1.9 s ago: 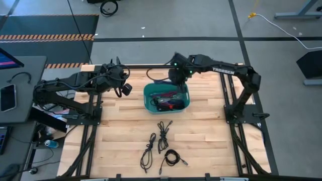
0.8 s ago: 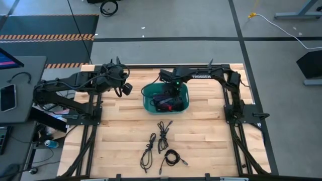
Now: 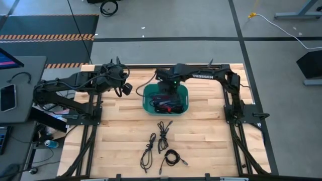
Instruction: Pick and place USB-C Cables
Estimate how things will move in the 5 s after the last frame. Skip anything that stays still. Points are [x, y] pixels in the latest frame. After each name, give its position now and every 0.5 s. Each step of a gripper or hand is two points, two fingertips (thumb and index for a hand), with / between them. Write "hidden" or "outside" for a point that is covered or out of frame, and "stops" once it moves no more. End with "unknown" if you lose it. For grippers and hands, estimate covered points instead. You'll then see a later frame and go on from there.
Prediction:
black long-looped cable: [148, 153] [148, 153] [148, 153] [148, 153] [148, 153] [148, 153] [148, 153] [148, 153] [146, 152] [148, 131] [149, 104]
robot's left gripper: [127, 74]/[128, 75] [127, 84]/[128, 85] [130, 109]/[132, 110] [138, 120]/[139, 121] [142, 125]/[145, 127] [151, 143]/[157, 146] [145, 142]/[152, 145] [146, 147]/[152, 150] [148, 148]/[150, 149] [148, 138]/[149, 138] [145, 96]/[146, 98]
robot's right gripper: [169, 94]/[168, 90] [169, 66]/[169, 62] [190, 40]/[192, 35] [194, 34]/[197, 30] [200, 33]/[202, 29] [199, 31]/[201, 26] [197, 32]/[199, 28] stops

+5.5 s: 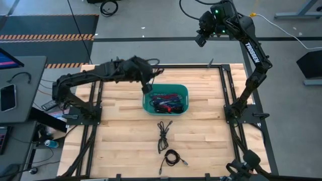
black long-looped cable: [150, 76] [156, 87] [161, 98] [163, 102] [162, 103] [163, 105] [163, 107] stops
operator's hand: outside outside [256, 174]/[260, 171] [249, 168]/[256, 167] [246, 164]/[253, 163] [246, 163]/[253, 162] [246, 163]/[253, 162] stops
robot's left gripper: [153, 76]/[153, 77] [165, 82]/[165, 83] [164, 96]/[164, 97] [164, 99]/[164, 100] [165, 100]/[164, 102] [165, 101]/[164, 103] [166, 108]/[165, 110] [166, 109]/[166, 111] [167, 104]/[166, 109] [160, 86]/[161, 90] [139, 70]/[142, 74]
robot's right gripper: [197, 32]/[200, 28] [202, 28]/[206, 25] [214, 23]/[218, 20] [211, 29]/[215, 27] stops

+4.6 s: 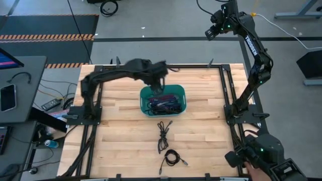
robot's left gripper: [156, 81]/[158, 86] [136, 70]/[140, 73] [128, 74]/[133, 77] [128, 75]/[133, 79] [126, 77]/[130, 82] [125, 79]/[129, 84] stops
robot's right gripper: [210, 31]/[213, 28] [210, 28]/[213, 26] [209, 27]/[212, 24] [189, 42]/[191, 40] [181, 80]/[181, 77] [184, 104]/[185, 101] [187, 118]/[188, 114] [181, 138]/[184, 134] [181, 150]/[183, 147] [181, 154]/[184, 151] [182, 167]/[186, 162]

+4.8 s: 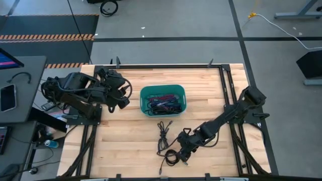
black round coiled cable: [172, 159] [172, 159] [171, 159] [171, 160] [170, 160] [170, 160] [170, 159] [172, 153] [174, 147] [182, 141] [184, 127]
robot's left gripper: [126, 80]/[129, 85] [126, 80]/[129, 85] [126, 80]/[129, 85] [126, 80]/[129, 85] [126, 80]/[129, 85] [126, 80]/[129, 85] [126, 80]/[129, 85] [126, 82]/[130, 87] [130, 91]/[133, 96] [139, 97]/[141, 100] [149, 106]/[153, 111]
robot's right gripper: [182, 157]/[186, 153] [180, 173]/[184, 168] [183, 171]/[185, 168] [184, 170]/[184, 170] [181, 171]/[184, 167] [179, 165]/[181, 161] [180, 161]/[180, 161] [177, 152]/[177, 152] [184, 146]/[184, 146] [192, 144]/[192, 144] [192, 129]/[192, 129]

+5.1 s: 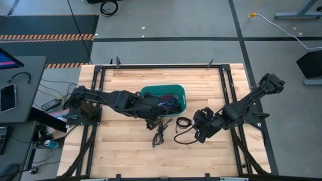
black round coiled cable: [184, 123] [182, 122] [181, 119] [181, 119] [182, 119] [180, 118] [178, 116] [174, 110] [167, 101] [165, 98] [164, 98]
robot's left gripper: [151, 107]/[155, 113] [167, 113]/[171, 120] [169, 108]/[172, 116] [168, 112]/[172, 121] [173, 114]/[177, 123] [176, 110]/[180, 119] [177, 113]/[179, 117] [174, 109]/[174, 110] [165, 92]/[166, 93] [160, 91]/[161, 91] [159, 92]/[160, 92]
robot's right gripper: [193, 127]/[193, 127] [192, 125]/[192, 125] [189, 121]/[189, 121] [191, 120]/[191, 120] [192, 120]/[192, 120] [191, 120]/[191, 120] [189, 119]/[189, 119] [182, 109]/[182, 109] [177, 94]/[177, 94] [165, 96]/[165, 96] [166, 93]/[167, 91]

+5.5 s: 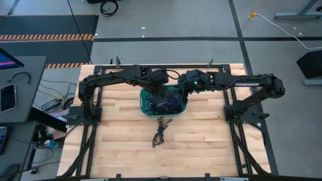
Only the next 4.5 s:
robot's left gripper: [159, 91]/[159, 91] [163, 103]/[163, 104] [165, 100]/[165, 100] [165, 104]/[165, 104] [165, 102]/[165, 103] [165, 102]/[165, 103] [163, 99]/[164, 102] [162, 99]/[163, 103] [170, 86]/[171, 91] [166, 85]/[167, 89]
robot's right gripper: [172, 91]/[174, 87] [180, 84]/[182, 80] [183, 85]/[185, 81] stops

